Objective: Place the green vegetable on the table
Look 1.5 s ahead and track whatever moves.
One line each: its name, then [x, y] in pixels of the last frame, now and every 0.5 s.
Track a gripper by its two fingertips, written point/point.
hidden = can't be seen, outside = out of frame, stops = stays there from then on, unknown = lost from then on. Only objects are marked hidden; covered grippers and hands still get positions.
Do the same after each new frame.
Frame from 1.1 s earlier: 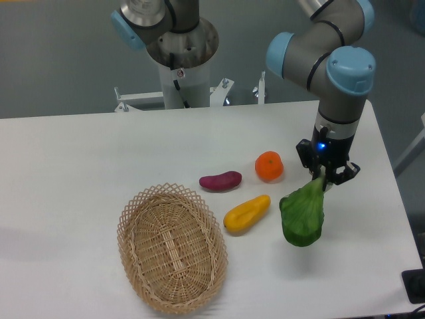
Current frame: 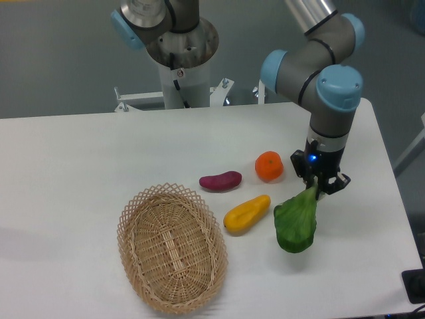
green leafy vegetable: [296, 221] [292, 228] [292, 234] [294, 236]
black robot gripper: [310, 188]/[319, 196] [306, 197]/[315, 205] [301, 201]/[319, 214] [296, 198]/[324, 219]

